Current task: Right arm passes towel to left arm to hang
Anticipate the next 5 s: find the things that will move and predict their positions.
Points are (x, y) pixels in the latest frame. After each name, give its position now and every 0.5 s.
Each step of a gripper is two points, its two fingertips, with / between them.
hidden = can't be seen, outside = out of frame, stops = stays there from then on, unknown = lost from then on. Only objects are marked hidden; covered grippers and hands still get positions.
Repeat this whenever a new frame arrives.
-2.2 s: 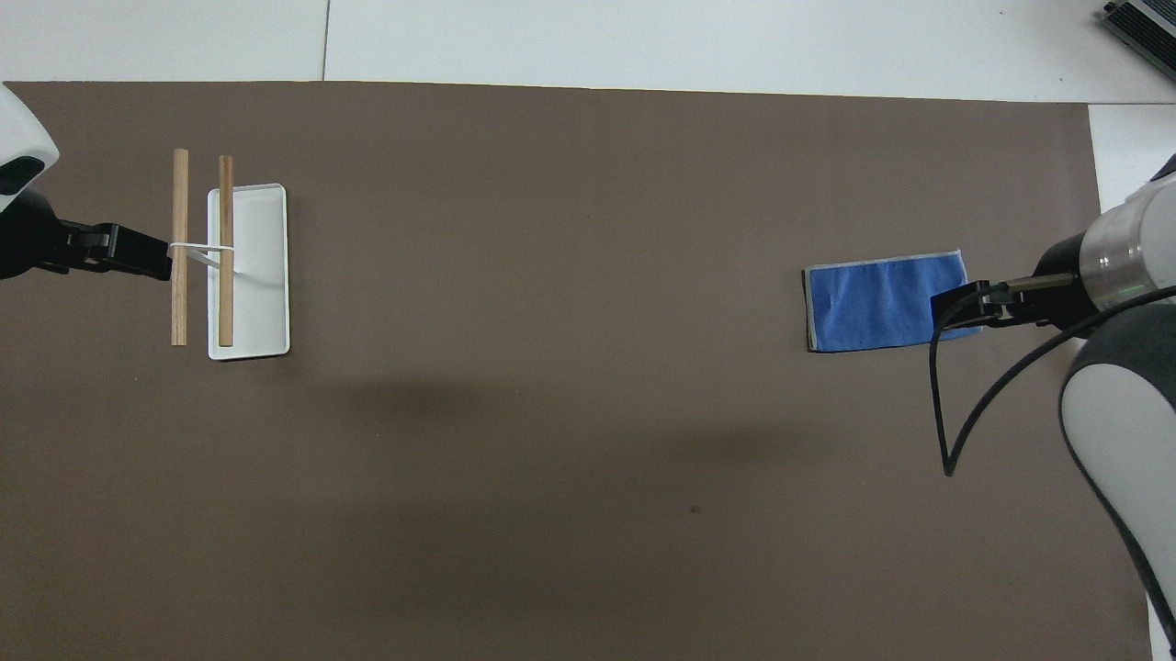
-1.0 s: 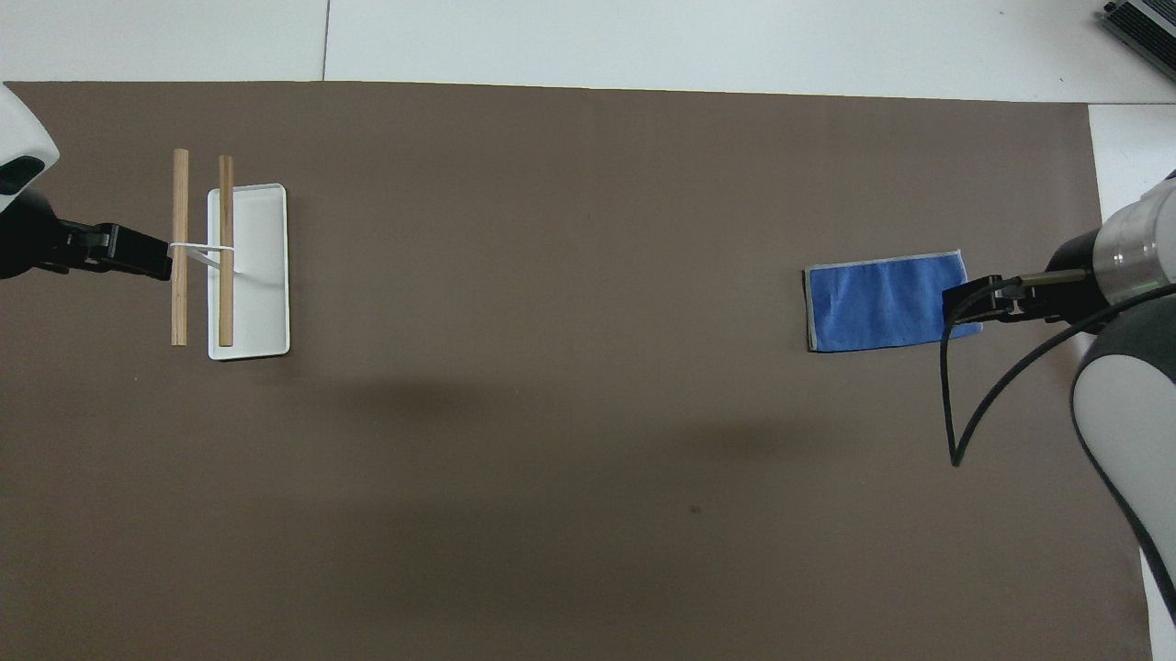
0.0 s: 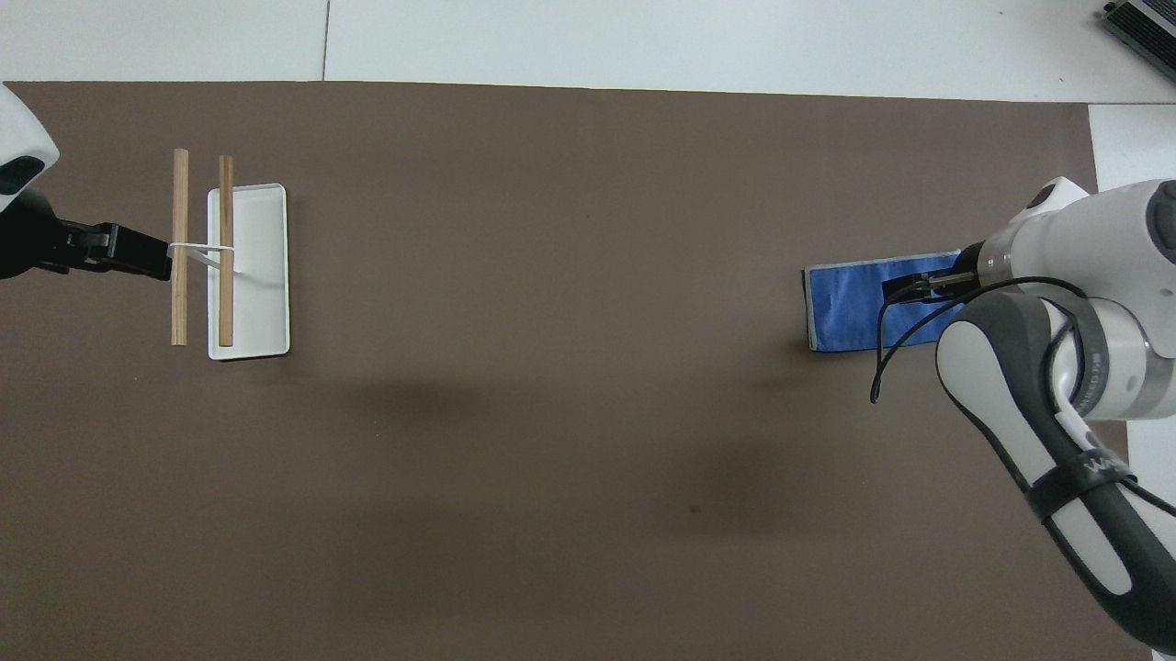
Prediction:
blue towel: (889, 303) (889, 303) (889, 303) (888, 301) (878, 300) (823, 289) (695, 258) (616, 249) (569, 247) (555, 248) (555, 248)
robot's left gripper: (164, 269)/(69, 264) (164, 269)/(69, 264) (164, 269)/(69, 264) (164, 269)/(69, 264) (164, 269)/(69, 264) (164, 269)/(69, 264) (159, 269)/(64, 264) (224, 256)/(151, 278) (356, 229)/(305, 284) (448, 220)/(416, 292) (501, 215)/(481, 294)
robot's right gripper: (967, 290)/(896, 297) (931, 295)/(868, 300) (913, 304)/(854, 310) (893, 302)/(864, 305) (871, 305)/(868, 305) (807, 293)/(804, 293) (707, 258)/(704, 257) (613, 246)/(610, 244) (566, 242)/(564, 239) stops

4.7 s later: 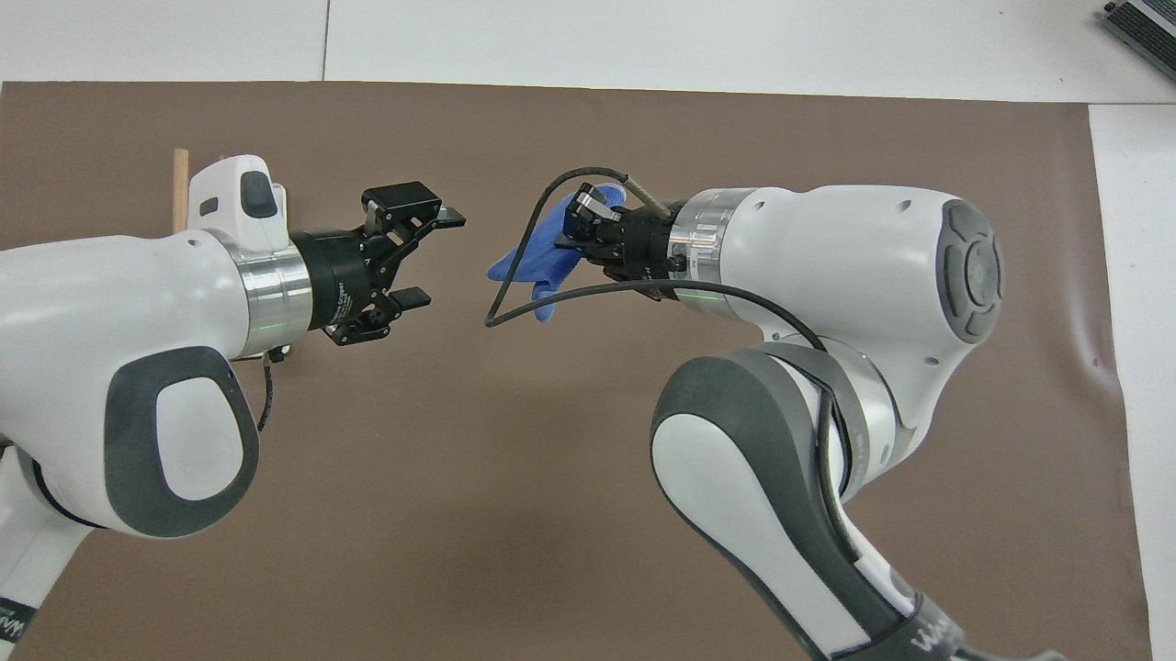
blue towel: (555, 248) (555, 248) (555, 248) (555, 249) (553, 255) (532, 294) (450, 260) (347, 247) (276, 249) (212, 235) (204, 237)
robot's left gripper: (467, 213)/(442, 290) (520, 216)/(501, 294) (520, 213)/(506, 283) (520, 240)/(517, 253) (516, 244)/(516, 246) (476, 227)/(475, 228) (379, 200)/(378, 202) (272, 204)/(271, 205) (158, 203)/(157, 204) (91, 186)/(91, 187) (110, 213)/(110, 214)
robot's right gripper: (567, 242)/(564, 240) (567, 242)/(564, 240) (567, 243)/(564, 240) (567, 243)/(564, 240) (570, 249)/(561, 240) (615, 275)/(566, 235) (697, 281)/(624, 250) (818, 282)/(731, 270) (867, 283)/(779, 272) (905, 278)/(818, 264) (1004, 286)/(913, 267)

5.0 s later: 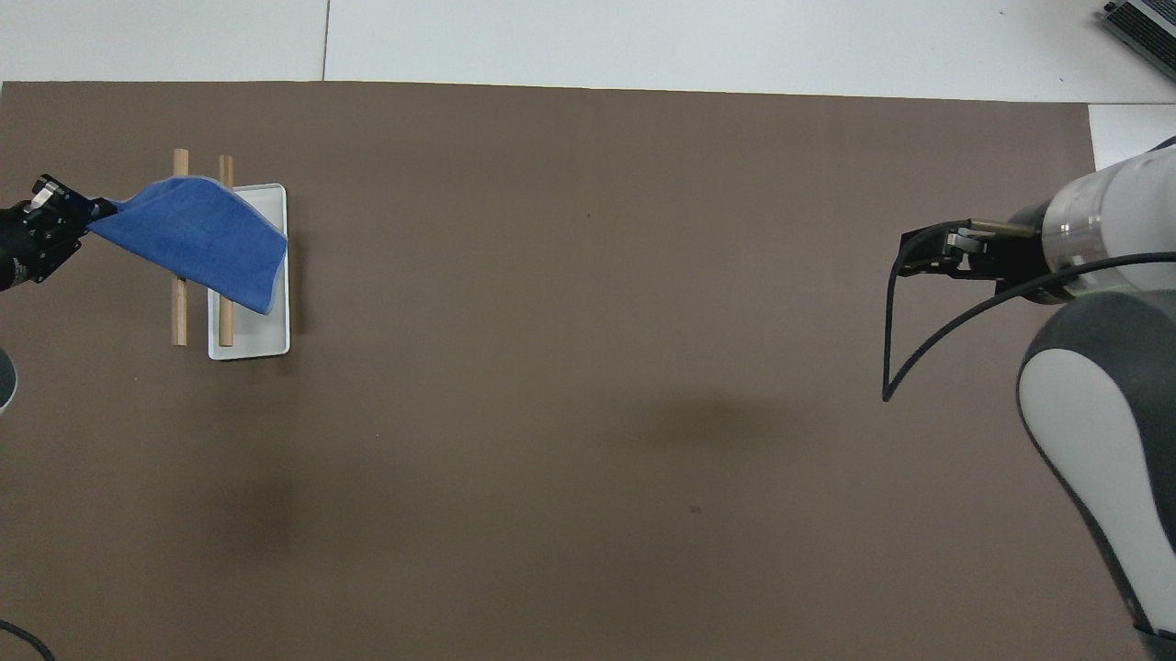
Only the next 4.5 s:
robot's left gripper: (109, 210)/(108, 211) (120, 254)/(119, 255) (132, 265)/(131, 269) (143, 243)/(120, 288) (115, 233)/(72, 276) (73, 237)/(1, 269) (115, 247)/(27, 265) (98, 251)/(5, 255) (100, 247)/outside (101, 240)/outside
robot's right gripper: (995, 285)/(905, 265) (1052, 317)/(958, 296) (1065, 318)/(970, 298) (1065, 315)/(969, 300) (1057, 315)/(961, 302) (1063, 314)/(966, 301) (1080, 325)/(979, 312) (1070, 311)/(970, 308) stops

